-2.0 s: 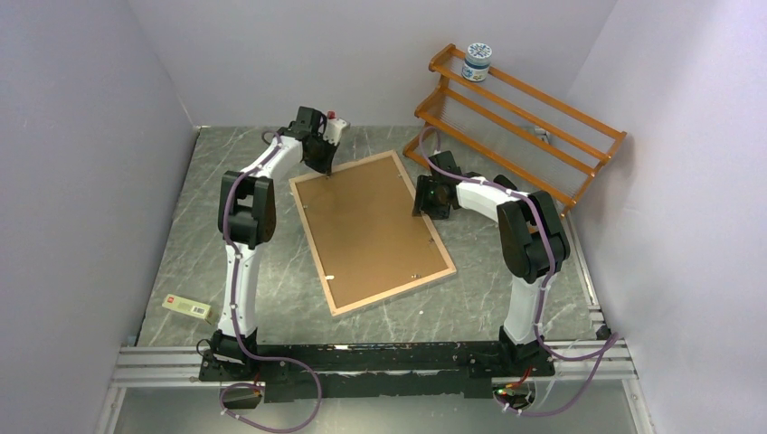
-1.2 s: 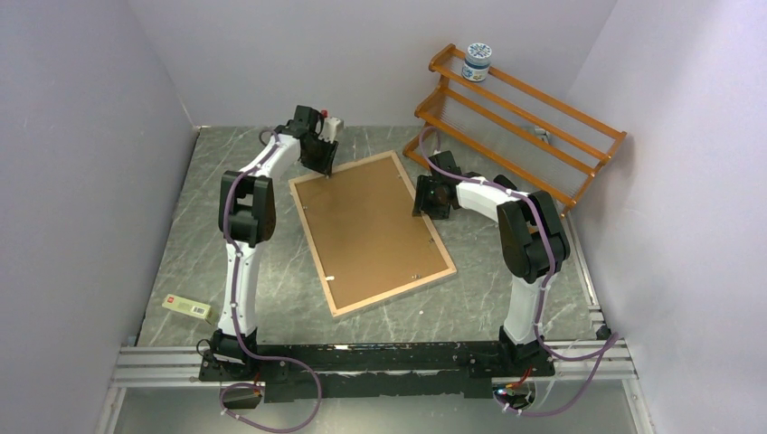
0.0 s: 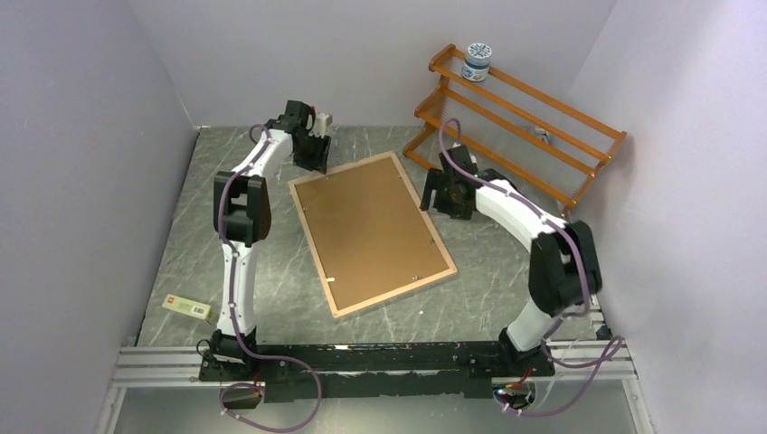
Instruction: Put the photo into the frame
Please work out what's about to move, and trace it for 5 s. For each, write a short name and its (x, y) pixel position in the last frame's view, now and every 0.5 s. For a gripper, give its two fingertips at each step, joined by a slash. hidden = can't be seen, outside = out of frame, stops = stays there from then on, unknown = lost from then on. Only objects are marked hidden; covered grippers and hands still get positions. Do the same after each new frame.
wooden picture frame with photo: (369, 231) (369, 231) (369, 231) (364, 241) (365, 248) (370, 252) (375, 255) stops
robot's left gripper: (314, 170)/(326, 172) (295, 155)/(319, 157) (301, 164)/(318, 163) (297, 188)/(309, 187) (277, 228)/(292, 222) (280, 268)/(297, 257) (287, 272)/(303, 258) (287, 274)/(302, 261) (281, 270)/(299, 256) (274, 270)/(295, 255) (277, 277)/(297, 262)
robot's right gripper: (424, 209)/(451, 216) (426, 250)/(455, 263) (426, 276)/(453, 295) (414, 265)/(439, 282) (423, 255)/(451, 264) (429, 231)/(457, 237) (442, 236)/(462, 243) (453, 240)/(461, 243) stops

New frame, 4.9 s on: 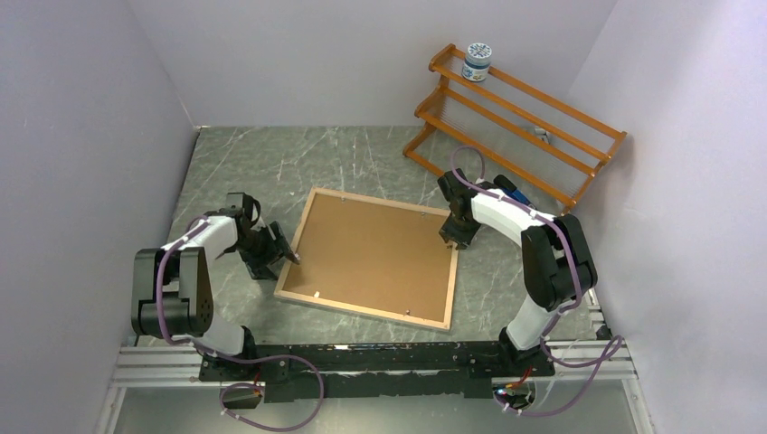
wooden picture frame with photo: (374, 258) (374, 258) (374, 258) (374, 258) (374, 258) (375, 258) (379, 257) (382, 244) stops
robot's left gripper: (277, 277)/(297, 262) (278, 277)/(297, 263) (278, 277)/(298, 263) (278, 277)/(298, 263) (280, 278)/(300, 263) (281, 278)/(300, 263) (286, 274)/(298, 265) (296, 273)/(299, 270) stops
robot's right gripper: (449, 242)/(457, 247) (451, 244)/(457, 247) (452, 243)/(464, 248) (451, 244)/(467, 251) (450, 245)/(459, 249) (451, 246)/(458, 249) (447, 218)/(464, 225) (359, 236)/(368, 239) (313, 248)/(320, 250) (305, 252)/(310, 253) (304, 254)/(309, 254)

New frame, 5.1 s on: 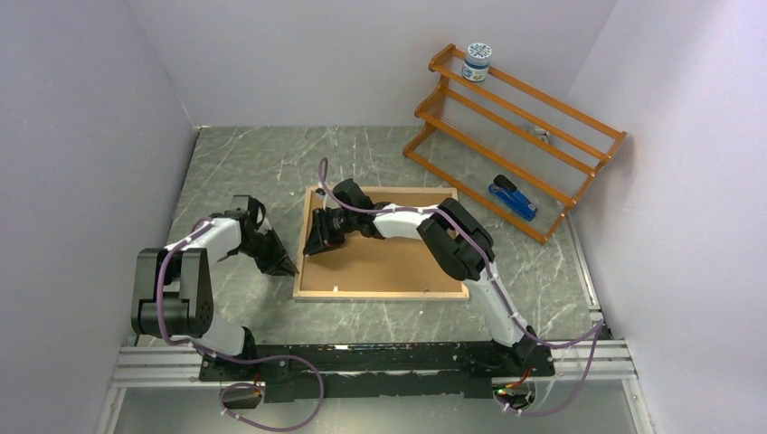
wooden picture frame with photo: (381, 243) (379, 242) (379, 242) (379, 242) (379, 242) (379, 242) (379, 242) (377, 243) (363, 239) (360, 240) (356, 235)
robot's left gripper: (295, 274)/(297, 272) (294, 275)/(297, 273) (296, 274)/(298, 272) (296, 274)/(298, 272) (282, 255)/(289, 251) (258, 237)/(273, 228) (260, 245)/(275, 234) (261, 258)/(280, 244) (264, 272)/(287, 250) (284, 274)/(301, 252) (288, 258)/(295, 247)
robot's right gripper: (303, 254)/(308, 254) (302, 255)/(307, 255) (300, 254)/(303, 254) (301, 250)/(307, 250) (332, 233)/(349, 222) (369, 300)/(379, 276) (380, 300)/(385, 283) (379, 297)/(380, 291) (344, 285)/(346, 280) (330, 280)/(333, 276) (322, 274)/(325, 270)

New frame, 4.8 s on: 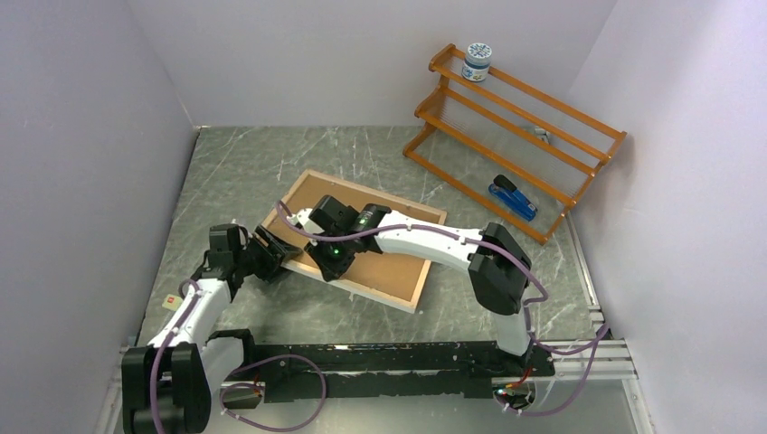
wooden picture frame with photo: (358, 239) (351, 227) (348, 224) (345, 224) (344, 225) (344, 225) (338, 217) (348, 205) (361, 193) (367, 197) (370, 202)
robot's left gripper: (290, 265)/(300, 249) (287, 237)/(290, 231) (284, 227)/(287, 220) (282, 226)/(285, 219) (281, 227)/(283, 220) (275, 230)/(283, 212) (235, 202)/(258, 175) (204, 190)/(233, 164) (207, 205)/(236, 179) (236, 225)/(261, 201) (253, 207)/(276, 185)
robot's right gripper: (326, 278)/(329, 274) (318, 264)/(322, 260) (316, 258)/(334, 235) (323, 252)/(332, 235) (327, 249)/(331, 241) (328, 249)/(330, 241) (319, 227)/(323, 218) (329, 202)/(335, 194) (346, 182)/(353, 176) (386, 146)/(394, 146) (393, 154)/(398, 155)

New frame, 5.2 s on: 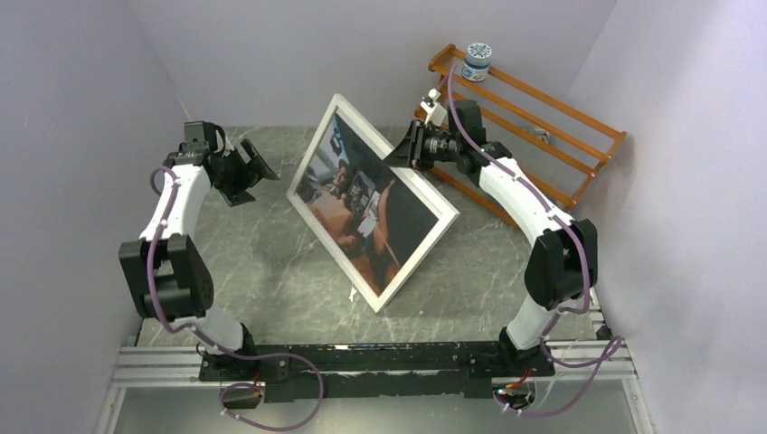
wooden picture frame with photo: (372, 204) (335, 226) (328, 227) (331, 233) (332, 237) (332, 237) (334, 236) (340, 233) (344, 241) stops
robot's left gripper: (254, 197)/(276, 177) (223, 188)/(243, 168) (227, 195)/(242, 176) (231, 187)/(243, 169) (231, 184)/(244, 167) (243, 186)/(255, 170) (246, 206)/(260, 190) (248, 245)/(269, 230) (252, 263)/(274, 246) (213, 225)/(243, 208) (186, 228)/(223, 209)
robot's right gripper: (383, 163)/(388, 165) (368, 193)/(371, 195) (363, 193)/(367, 195) (365, 204)/(378, 210) (392, 195)/(417, 200) (398, 272)/(419, 275) (392, 253)/(413, 261) (407, 217)/(429, 226) (408, 207)/(430, 214) (441, 171)/(466, 182) (485, 195)/(512, 210)

